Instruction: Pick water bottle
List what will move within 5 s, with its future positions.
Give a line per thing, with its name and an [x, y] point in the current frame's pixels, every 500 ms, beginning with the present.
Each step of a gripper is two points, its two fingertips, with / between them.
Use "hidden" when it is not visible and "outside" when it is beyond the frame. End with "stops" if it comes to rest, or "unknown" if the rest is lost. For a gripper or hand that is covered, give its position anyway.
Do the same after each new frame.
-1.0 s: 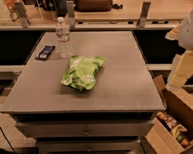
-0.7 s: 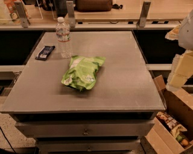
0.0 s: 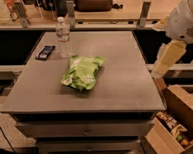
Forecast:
clear plastic water bottle: [64, 38] [64, 38] [64, 38] [64, 38] [64, 38] [64, 38] [64, 38] [64, 38] [64, 38] [63, 38] [58, 39]
robot gripper: [154, 76]/[153, 28] [137, 59]/[140, 13] [127, 49]/[135, 2] [112, 48]/[121, 6] [97, 47]/[108, 11] [86, 46]/[98, 15] [77, 47]/[88, 20] [69, 48]/[80, 22] [61, 50]/[70, 24] [54, 50]/[62, 26] [48, 47]/[54, 31]

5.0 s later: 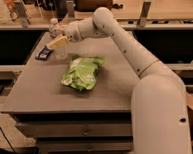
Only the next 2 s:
clear plastic water bottle: [58, 39] [57, 38] [57, 32] [59, 23] [59, 17]
robot gripper: [48, 47]/[54, 31] [47, 44]/[52, 32] [47, 38]/[51, 26] [48, 29]/[53, 16] [49, 22]/[53, 9]

